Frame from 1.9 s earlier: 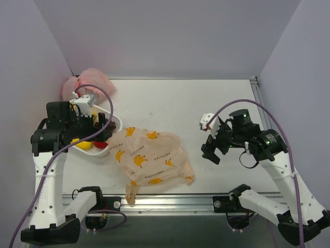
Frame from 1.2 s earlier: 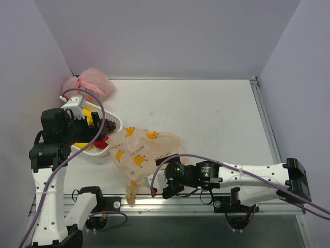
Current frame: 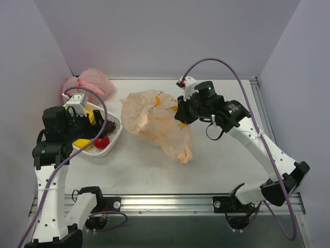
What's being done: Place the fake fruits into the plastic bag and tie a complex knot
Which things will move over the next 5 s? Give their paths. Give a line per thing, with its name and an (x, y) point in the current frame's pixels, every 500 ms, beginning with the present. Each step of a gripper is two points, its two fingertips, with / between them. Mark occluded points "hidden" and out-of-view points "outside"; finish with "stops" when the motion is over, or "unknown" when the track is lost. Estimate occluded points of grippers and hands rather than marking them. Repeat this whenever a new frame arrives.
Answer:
banana-print plastic bag: (158, 122) (177, 128) (173, 131) (163, 133) (159, 134) (158, 133) (159, 131) (161, 128) (161, 128) (162, 131) (162, 132)
yellow banana bunch: (82, 116) (82, 116) (83, 117) (83, 119) (82, 119) (84, 116) (93, 109) (123, 124) (147, 135) (159, 122) (158, 129)
robot's left gripper: (92, 125)/(110, 125) (86, 123)/(104, 123) (84, 114)/(96, 115) (85, 113)/(98, 115) (87, 117)/(99, 119) (91, 116)/(95, 117) (94, 104)/(98, 104) (115, 122)/(117, 123) (139, 136)/(139, 138) (150, 121)/(150, 123) (151, 128)/(151, 130)
robot's right gripper: (175, 117)/(176, 117) (185, 121)/(187, 122) (180, 127)/(181, 127) (169, 128)/(170, 128) (168, 133)/(169, 133) (169, 133)/(170, 133) (170, 130)/(171, 130) (172, 125)/(172, 126) (171, 127)/(171, 128) (170, 130)/(171, 131) (170, 131)/(170, 131)

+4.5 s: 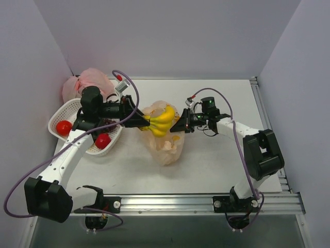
banana-print plastic bag: (162, 131) (162, 132) (162, 132) (163, 133) (163, 134) (164, 136) (163, 137) stops
yellow banana bunch: (159, 121) (158, 129) (162, 132) (162, 134) (157, 133) (158, 130) (159, 135) (160, 136) (162, 137) stops
robot's left gripper: (150, 121)/(150, 123) (151, 129)/(151, 131) (151, 132)/(151, 135) (153, 136)/(152, 139) (149, 131)/(150, 134) (153, 127)/(155, 131) (151, 136)/(154, 151) (163, 142)/(165, 156) (166, 177)/(162, 186) (134, 125)/(138, 140) (92, 122)/(104, 126)
robot's right gripper: (170, 130)/(171, 131) (170, 131)/(170, 131) (170, 132)/(171, 132) (170, 132)/(171, 133) (172, 134)/(173, 135) (172, 137)/(173, 137) (173, 136)/(174, 137) (172, 142)/(173, 143) (174, 140)/(175, 141) (176, 139)/(177, 140) (177, 142)/(178, 143)

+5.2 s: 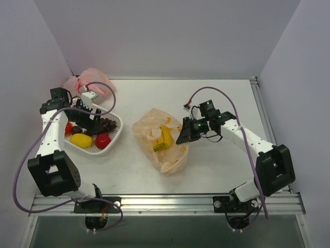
dark purple grape bunch: (102, 127) (102, 125) (102, 124) (109, 124) (133, 132) (160, 144) (171, 135) (164, 132) (167, 134) stops
robot's left gripper: (92, 121)/(103, 128) (102, 118)/(110, 128) (103, 125)/(107, 130) (105, 113)/(108, 115) (138, 146)/(138, 150) (167, 143)/(167, 148) (170, 130)/(170, 135) (163, 124)/(164, 128) (165, 118)/(167, 136) (173, 161)/(168, 177) (169, 160)/(165, 177)

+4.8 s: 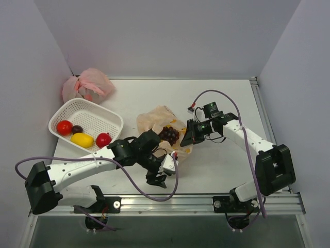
red pomegranate: (104, 141) hidden (104, 141) (104, 141) (104, 141) (104, 141) (104, 140) (111, 135) (125, 127) (150, 152) (168, 156)
robot's left gripper: (171, 175)/(166, 187) (165, 135)/(164, 153) (169, 182)/(169, 182) (170, 160)/(165, 176) (110, 108)/(123, 117) (95, 137)/(109, 136) (97, 141)/(112, 140) (99, 140)/(112, 139) (115, 122)/(128, 128) (148, 150)/(152, 164) (166, 144)/(172, 160)

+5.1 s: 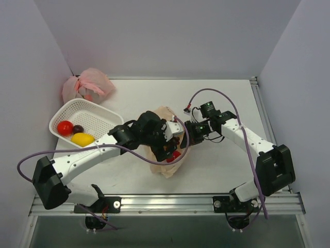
small dark plum: (78, 130) hidden (78, 130) (78, 130) (79, 130) (79, 129) (80, 128) (83, 122) (127, 128) (159, 144) (169, 129)
robot's left gripper: (166, 140)/(172, 157) (108, 116)/(124, 125) (73, 130)/(89, 128) (71, 127)/(87, 124) (77, 125)/(87, 123) (73, 122)/(85, 120) (75, 130)/(86, 128) (81, 122)/(90, 121) (138, 125)/(143, 134) (167, 140)/(170, 149) (170, 113)/(179, 126)

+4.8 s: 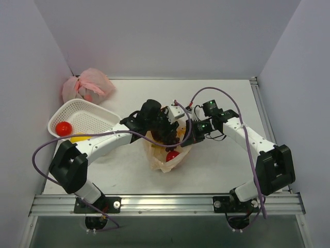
small dark plum: (169, 135) (169, 126) (169, 126) (169, 126) (169, 126) (169, 126) (169, 126) (169, 126) (169, 126) (169, 126) hidden
yellow mango: (82, 140) hidden hidden (82, 140) (82, 140) (84, 135) (87, 130) (89, 123) (90, 122) (103, 114) (149, 132)
robot's left gripper: (172, 123)/(177, 132) (168, 115)/(177, 129) (137, 133)/(141, 152) (85, 115)/(90, 130) (84, 122)/(85, 137) (91, 132)/(90, 143) (91, 118)/(93, 130) (81, 116)/(87, 130) (87, 114)/(93, 126) (96, 115)/(101, 124) (159, 124)/(158, 139)

